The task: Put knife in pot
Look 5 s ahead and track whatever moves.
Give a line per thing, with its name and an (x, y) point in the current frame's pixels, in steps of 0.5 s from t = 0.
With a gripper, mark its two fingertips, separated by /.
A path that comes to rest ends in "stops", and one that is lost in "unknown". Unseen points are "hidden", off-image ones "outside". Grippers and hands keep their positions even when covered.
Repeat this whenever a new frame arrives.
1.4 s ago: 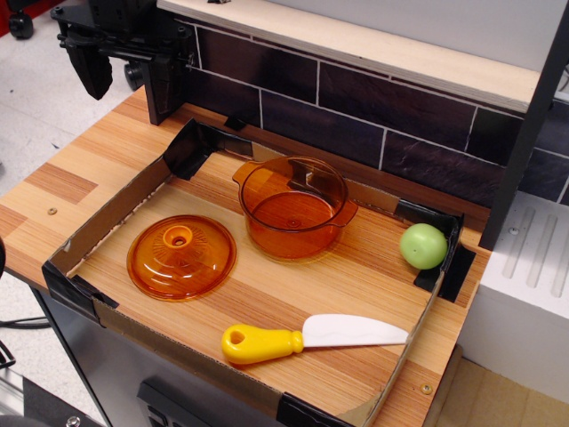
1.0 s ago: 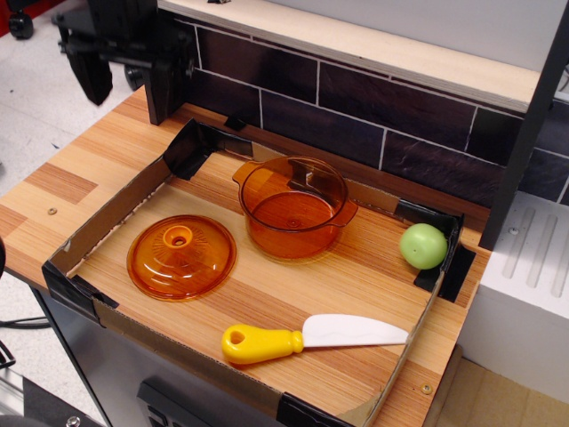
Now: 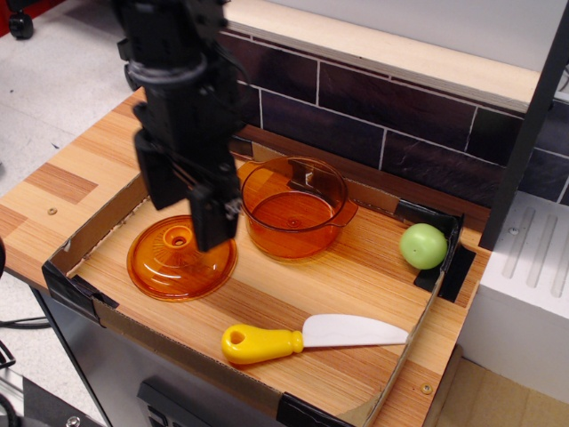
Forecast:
toy knife with yellow handle: (311, 338) (311, 338) (311, 338) (292, 311) (273, 285) (254, 258) (266, 212) (285, 161) (296, 159) (305, 169) (313, 178)
black robot gripper: (163, 208)/(210, 250) (206, 256)/(254, 301) (233, 300)/(278, 350) (223, 292)/(260, 334) (213, 284)/(241, 317) (203, 276)/(222, 300) (223, 233)/(240, 253) (250, 181)/(268, 199) (262, 179)/(279, 196) (270, 188)/(287, 206) (269, 177)/(300, 203)

